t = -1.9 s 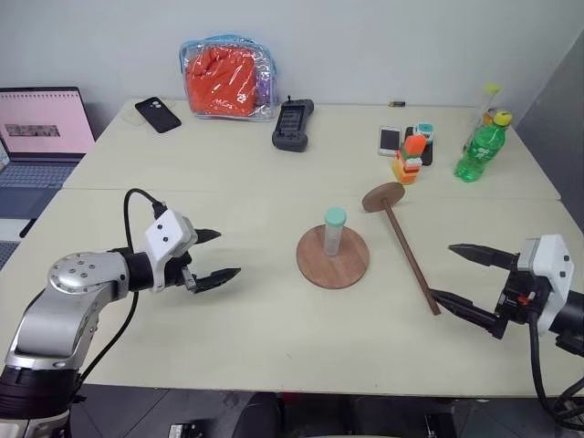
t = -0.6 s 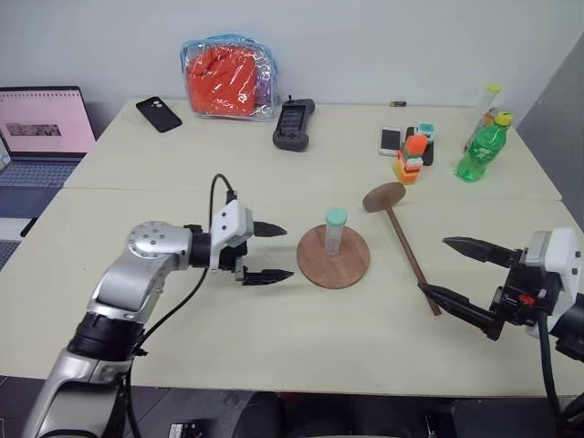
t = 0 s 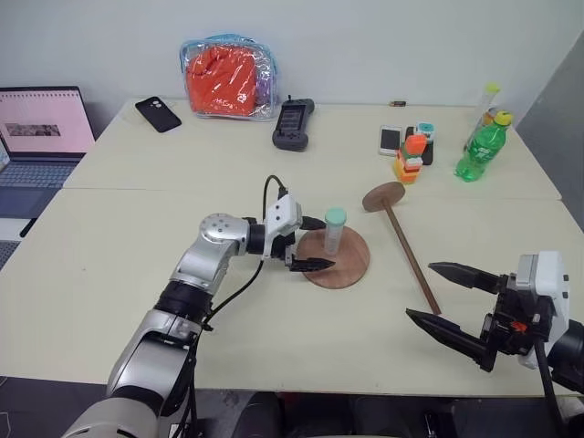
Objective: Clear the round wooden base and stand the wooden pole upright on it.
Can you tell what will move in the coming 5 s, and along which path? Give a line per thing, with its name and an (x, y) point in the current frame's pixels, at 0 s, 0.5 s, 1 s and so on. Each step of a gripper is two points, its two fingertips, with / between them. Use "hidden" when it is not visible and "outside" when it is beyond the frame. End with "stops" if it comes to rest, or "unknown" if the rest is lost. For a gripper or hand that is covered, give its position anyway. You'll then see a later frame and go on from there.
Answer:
clear tube with teal cap: (334, 232) (334, 232) (247, 198) (161, 175) (145, 194) (135, 200) (140, 200) (131, 203) stops
left gripper: (335, 264)/(328, 225) (351, 251)/(341, 224) (266, 206)/(248, 193) (180, 174)/(156, 172) (163, 194)/(139, 192) (173, 204)/(124, 196) (175, 264)/(132, 252) (239, 277)/(220, 240) (281, 284)/(273, 237) (302, 293)/(297, 244) (306, 298)/(300, 249)
right gripper: (406, 310)/(428, 266) (405, 307)/(429, 263) (373, 283)/(393, 235) (343, 264)/(360, 214) (320, 282)/(328, 225) (321, 283)/(328, 227) (351, 279)/(362, 229) (384, 253)/(406, 217) (382, 231)/(405, 211) (381, 227)/(400, 212) (388, 233)/(400, 219)

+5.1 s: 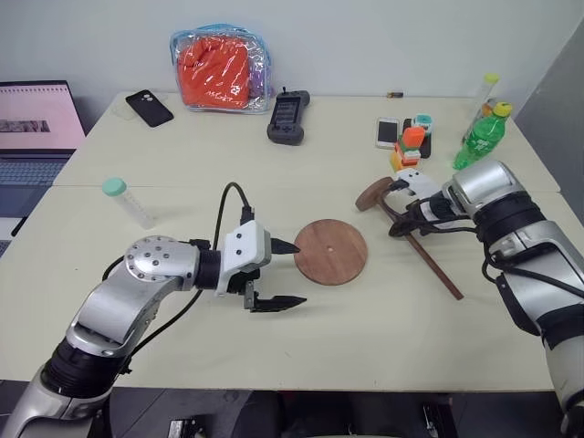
clear tube with teal cap: (128, 203) (127, 203) (124, 203) (124, 203) (124, 203) (124, 203) (124, 203) (129, 203) (141, 204) (141, 204) (136, 206)
wooden pole with disc top: (399, 224) (386, 184) (350, 121) (332, 148) (328, 162) (323, 175) (326, 178) (332, 179) (334, 185) (340, 186) (340, 184)
left gripper: (307, 299)/(301, 250) (291, 286)/(284, 240) (262, 277)/(252, 235) (271, 282)/(262, 238) (268, 289)/(261, 244) (266, 296)/(261, 250) (268, 290)/(262, 245) (269, 286)/(262, 241) stops
right gripper: (390, 234)/(400, 220) (371, 198)/(383, 182) (323, 145)/(332, 138) (306, 164)/(315, 157) (305, 176)/(313, 169) (304, 188)/(311, 181) (305, 189)/(313, 183) (311, 189)/(318, 183) (315, 194)/(322, 188) (320, 195)/(327, 189) (323, 211)/(333, 201)

